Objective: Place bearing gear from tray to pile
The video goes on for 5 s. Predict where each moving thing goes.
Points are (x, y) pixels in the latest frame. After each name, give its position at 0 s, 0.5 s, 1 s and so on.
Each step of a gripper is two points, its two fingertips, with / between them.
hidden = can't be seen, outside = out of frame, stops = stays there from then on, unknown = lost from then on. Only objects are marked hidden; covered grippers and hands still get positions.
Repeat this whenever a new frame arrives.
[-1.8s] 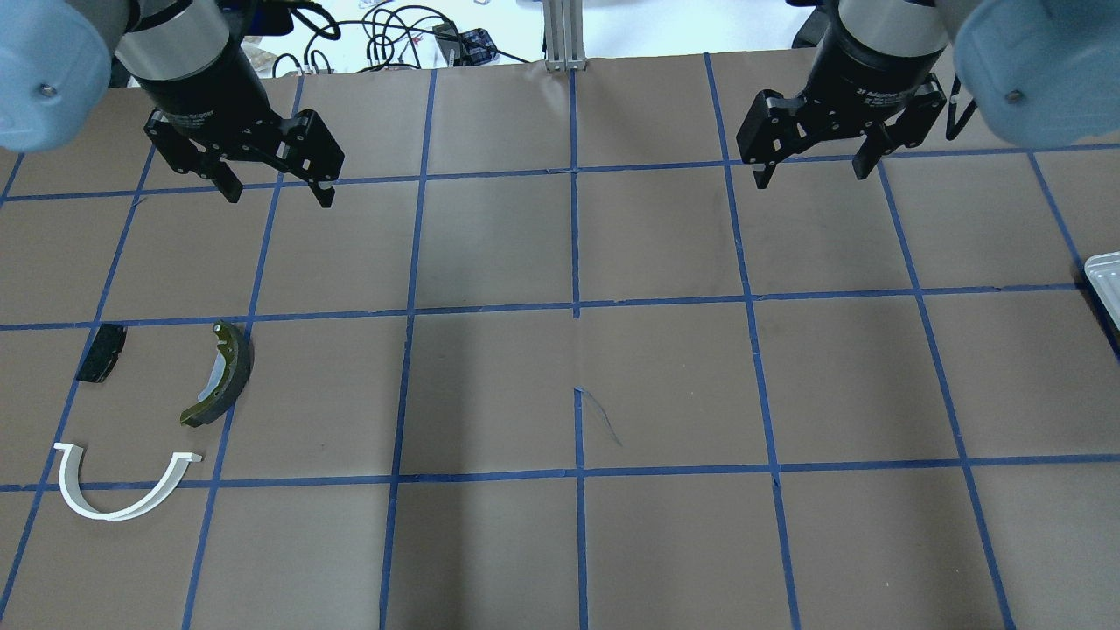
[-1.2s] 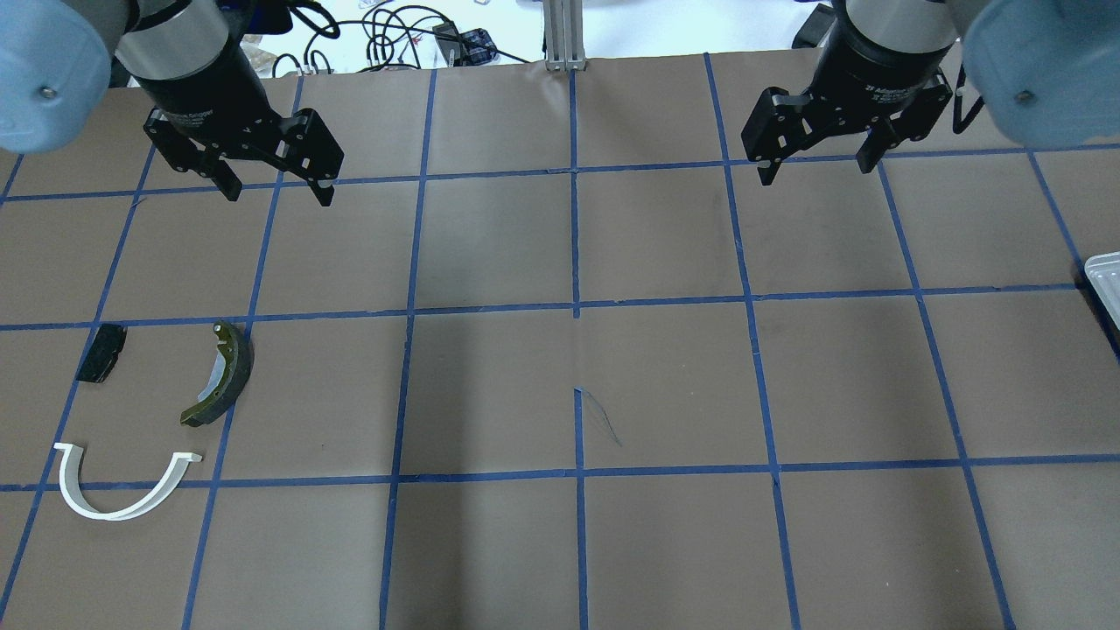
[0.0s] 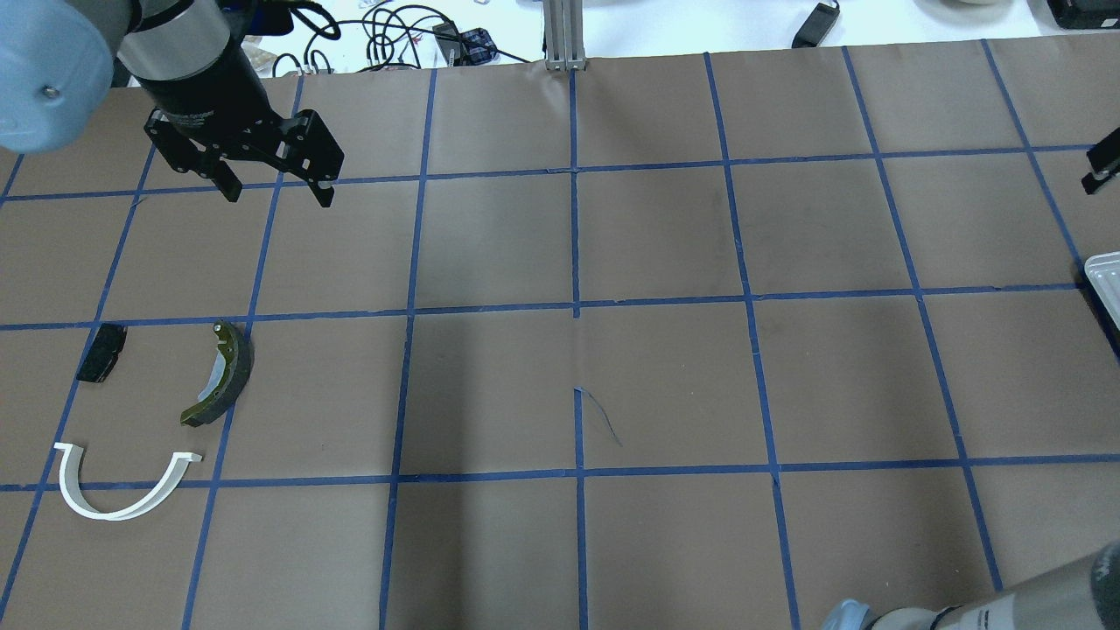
small black bearing gear: hidden hidden hidden hidden hidden hidden hidden (966, 214) (822, 224) (616, 276) (519, 333)
robot's right gripper: (1111, 176)/outside outside outside outside outside outside outside (1072, 223)/(1089, 220) (820, 209)/(837, 208) (599, 284)/(616, 285) (522, 341)/(540, 342)

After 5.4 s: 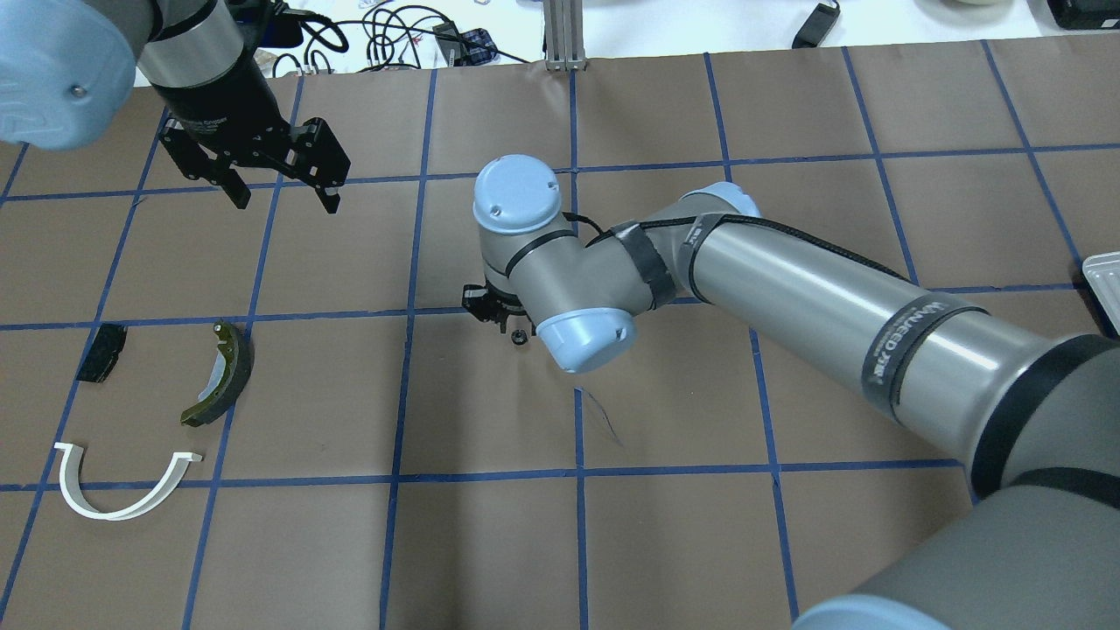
small black bearing gear: (518, 336) (515, 336) (513, 336) (513, 336) (513, 336) (513, 336) (510, 334) (467, 316) (369, 278) (206, 290) (167, 327)
robot's left gripper: (260, 211)/(340, 213) (322, 252)/(398, 251) (424, 294)/(492, 295) (464, 316)/(526, 319) (484, 329)/(535, 332) (491, 343)/(535, 346) (502, 341)/(520, 342) (486, 324)/(503, 326) (367, 285)/(385, 287) (204, 296)/(224, 298) (141, 344)/(159, 346)
robot's right gripper: (557, 289)/(603, 294) (764, 201)/(835, 200) (1004, 189)/(1083, 182) outside outside outside outside outside outside outside outside

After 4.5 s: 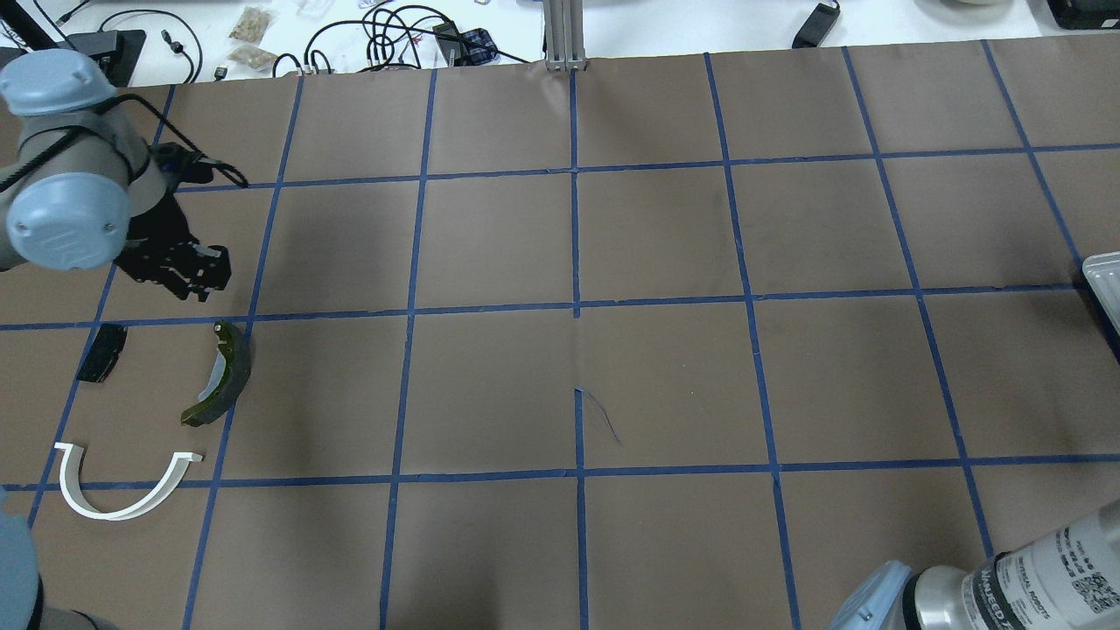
small black bearing gear: (193, 290) (165, 330) (150, 359) (159, 371) (166, 374) (173, 377) stops
small black bearing gear: hidden hidden hidden (1020, 252) (814, 284) (601, 316) (537, 336) (516, 351) stops
robot's left gripper: (194, 300)/(213, 301) (142, 348)/(160, 349) (153, 371)/(171, 372) (160, 379)/(177, 379) (166, 383)/(183, 384) (154, 380)/(190, 382) (125, 351)/(181, 355) (112, 283)/(174, 289) (287, 244)/(352, 247) (428, 268)/(491, 273) (474, 316)/(529, 322)
robot's right gripper: outside outside outside (1043, 246)/(1060, 244) (795, 234)/(812, 236) (596, 304)/(612, 307) (523, 351)/(538, 354) (541, 306)/(583, 310) (664, 217)/(739, 222) (722, 166)/(813, 169) (764, 165)/(861, 158)

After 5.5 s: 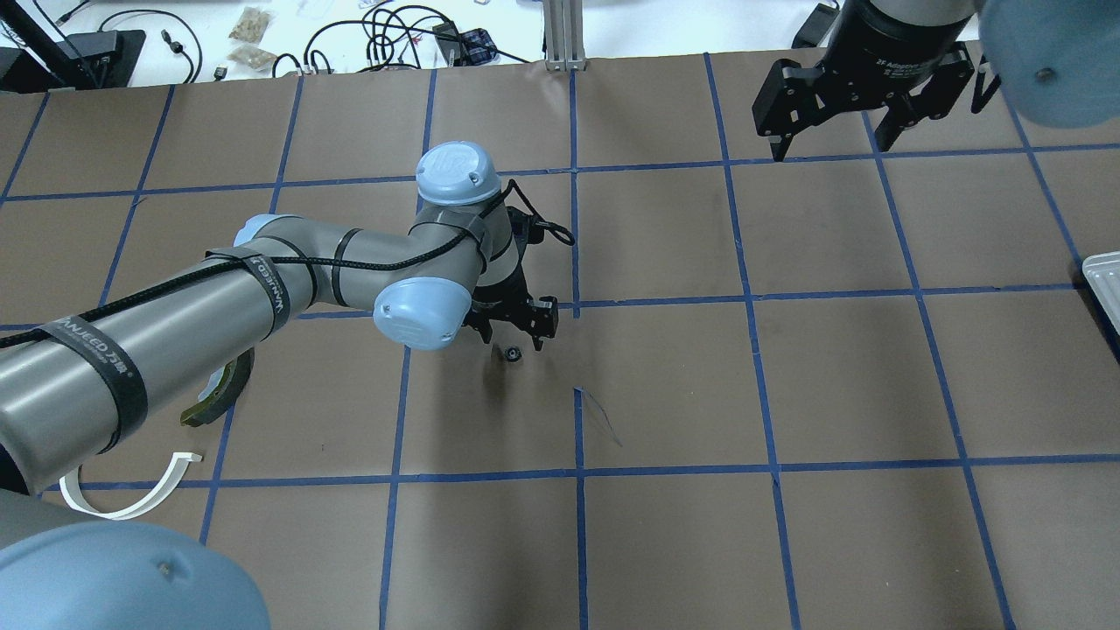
small black bearing gear: (513, 353) (513, 353) (513, 353) (513, 353) (492, 331) (408, 295) (248, 293) (109, 294) (123, 318) (137, 343) (151, 366)
robot's left gripper: (493, 339)/(540, 345) (497, 346)/(540, 352) (499, 349)/(538, 355) (508, 355)/(528, 358) (505, 346)/(520, 348) (403, 269)/(418, 269) (209, 247)/(224, 247) (104, 301)/(119, 301) (104, 335)/(118, 335) (137, 360)/(151, 360) (151, 370)/(164, 371)

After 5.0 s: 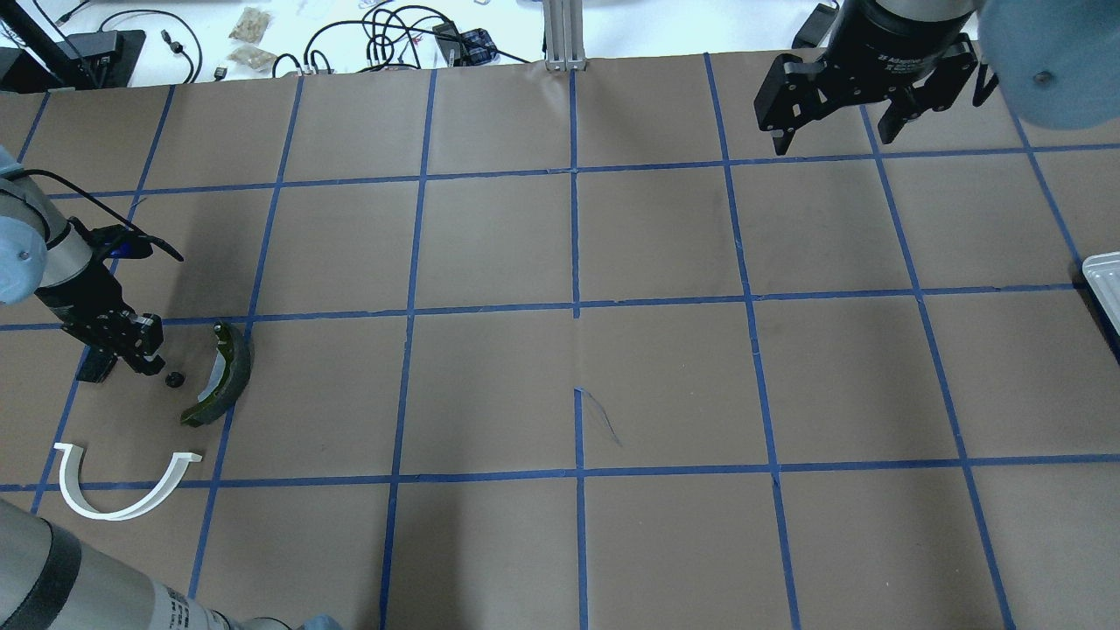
robot's left gripper: (151, 371)/(164, 371) (151, 370)/(164, 372) (150, 372)/(163, 374) (146, 377)/(158, 378) (150, 385)/(166, 386) (131, 373)/(166, 376) (82, 301)/(147, 299) (161, 188)/(239, 187) (236, 158)/(317, 160) (262, 193)/(344, 191) (260, 239)/(342, 237)
robot's right gripper: (784, 149)/(882, 136) (783, 151)/(881, 139) (783, 149)/(881, 136) (782, 148)/(880, 135) (782, 152)/(879, 139) (782, 151)/(879, 138) (783, 151)/(881, 138) (783, 149)/(881, 137) (785, 145)/(883, 133) (788, 147)/(886, 135) (767, 155)/(861, 146)

